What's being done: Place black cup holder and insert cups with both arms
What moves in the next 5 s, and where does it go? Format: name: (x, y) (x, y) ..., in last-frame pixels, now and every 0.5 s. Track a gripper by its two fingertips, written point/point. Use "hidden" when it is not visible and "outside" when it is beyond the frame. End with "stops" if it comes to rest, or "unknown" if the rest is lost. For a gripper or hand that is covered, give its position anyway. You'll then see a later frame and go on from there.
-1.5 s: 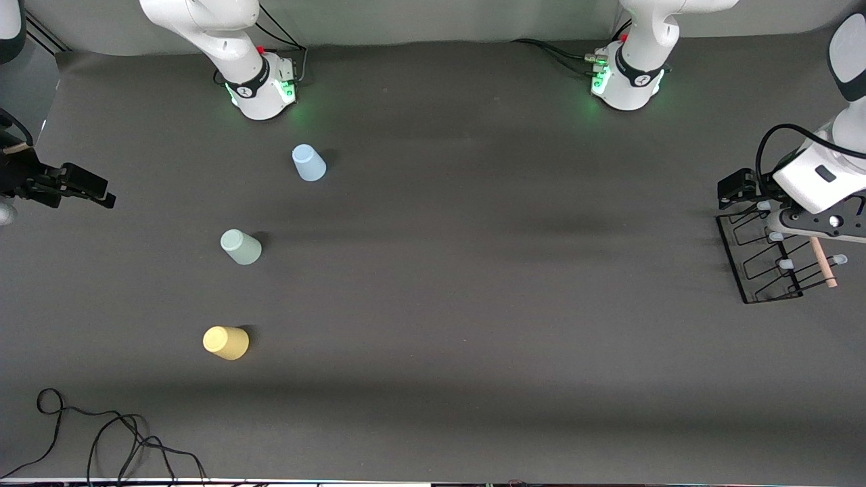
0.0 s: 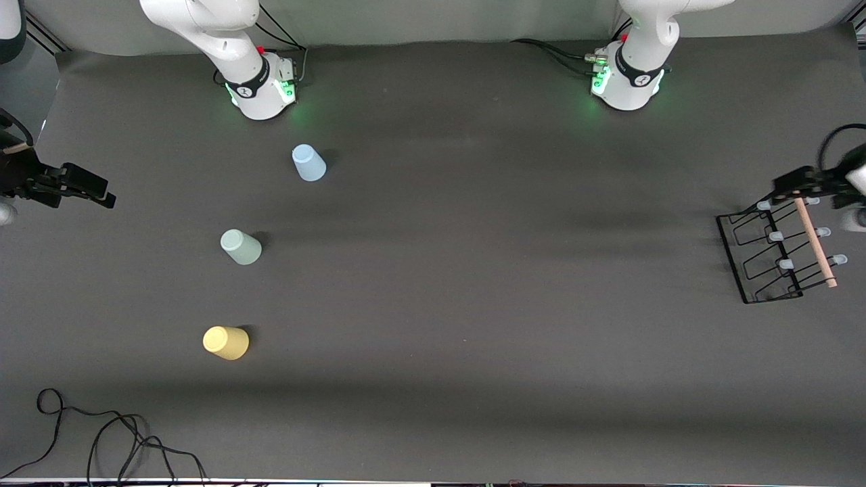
black wire cup holder with wooden handle: (777, 248) (777, 248) (777, 248) (777, 248) (774, 248) (760, 251) (671, 257) (547, 263) (450, 252) (416, 239) (411, 239)
robot's left gripper: (777, 200)/(835, 203) (830, 209)/outside (800, 234)/(844, 238) (790, 238)/(830, 241) (799, 238)/(806, 238) (789, 242)/(797, 242) (689, 256)/(697, 256) (544, 252)/(551, 251) (439, 240)/(446, 239) (403, 219)/(412, 218) (398, 221)/(436, 219)
robot's right gripper: (61, 203)/(112, 203) (61, 203)/(112, 203) (61, 203)/(112, 204) (61, 203)/(112, 204) (61, 203)/(111, 204) (61, 203)/(111, 204) (61, 203)/(111, 204) (61, 203)/(111, 204) (61, 203)/(111, 204) (62, 204)/(112, 204) (106, 192)/(154, 190)

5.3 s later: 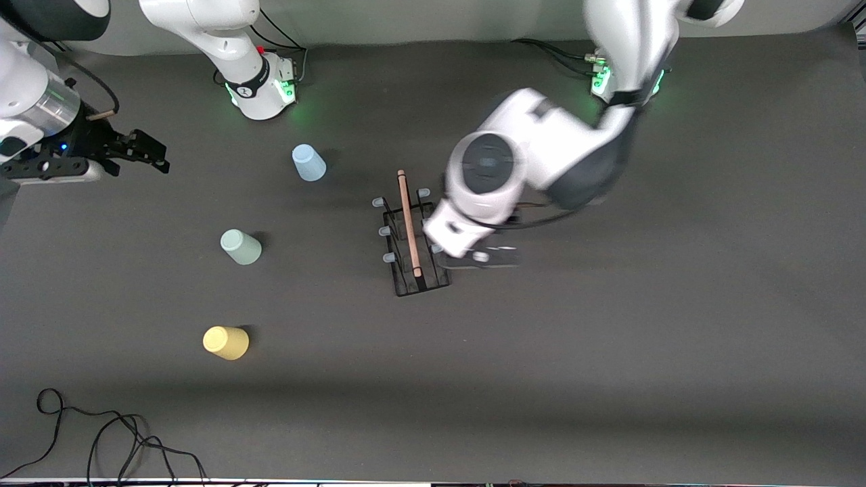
pale green cup: (241, 246) (241, 246) (241, 246) (241, 246) (229, 245) (222, 228) (234, 198) (340, 181) (370, 192) (377, 200) (380, 207)
robot's left gripper: (454, 230)/(498, 227) (596, 218)/(652, 217) (697, 215)/(753, 210) (707, 216)/(759, 209) (731, 216)/(787, 214) stops
robot's right gripper: (120, 172)/(166, 169) (158, 198)/(199, 195) (200, 229)/(235, 227) (215, 242)/(248, 241) (220, 248)/(244, 247) (174, 215)/(204, 215) (217, 185)/(246, 195) (336, 161)/(357, 181) (365, 176)/(383, 194) (376, 187)/(394, 204) (368, 181)/(394, 207)

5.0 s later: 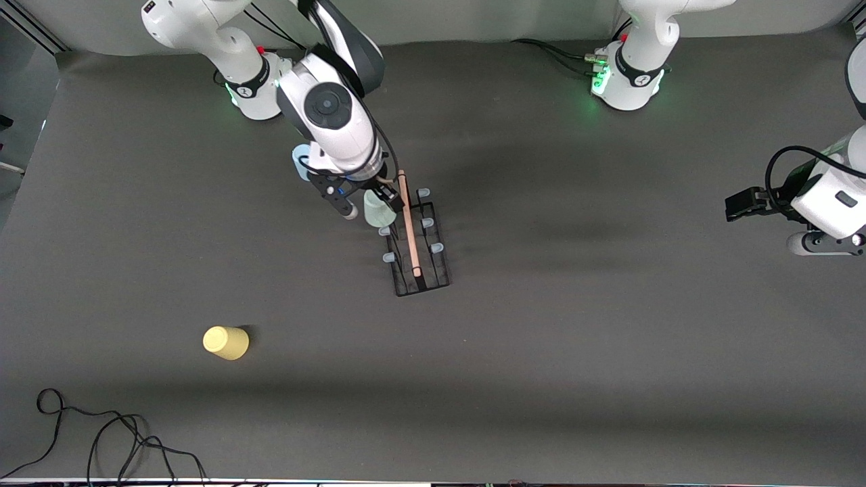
yellow cup: (226, 342) (226, 342) (226, 342) (226, 342) (226, 342) (225, 336) (222, 305) (218, 274) (348, 236) (369, 245) (386, 254)
robot's right gripper: (369, 181)/(394, 207) (295, 199)/(331, 223) (159, 274)/(204, 282) (173, 325)/(214, 325) (200, 343)/(237, 342) (207, 342)/(237, 341) (195, 330)/(223, 329) (199, 269)/(230, 276) (334, 223)/(358, 243) (363, 230)/(384, 251) (376, 241)/(395, 261)

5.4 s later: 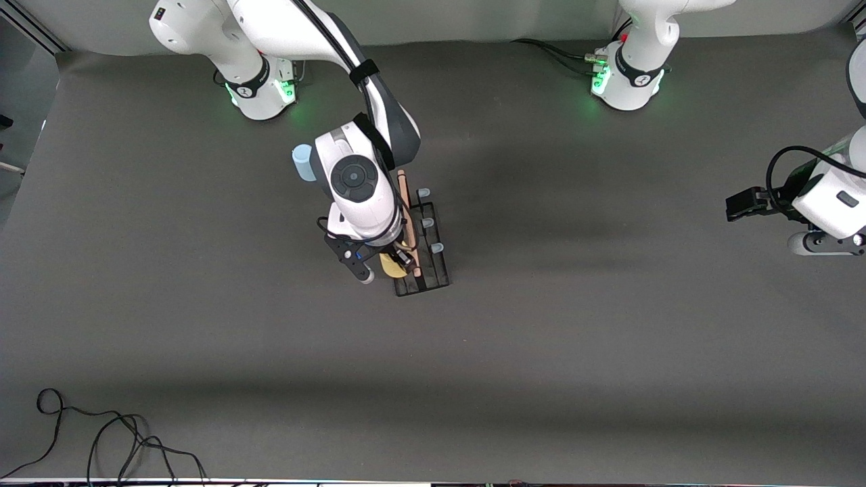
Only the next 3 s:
robot's right gripper: (385, 246)/(404, 266) (375, 231)/(403, 260) (297, 190)/(340, 212) (186, 194)/(236, 201) (91, 198)/(141, 197) (66, 200)/(117, 199) (67, 200)/(118, 199)

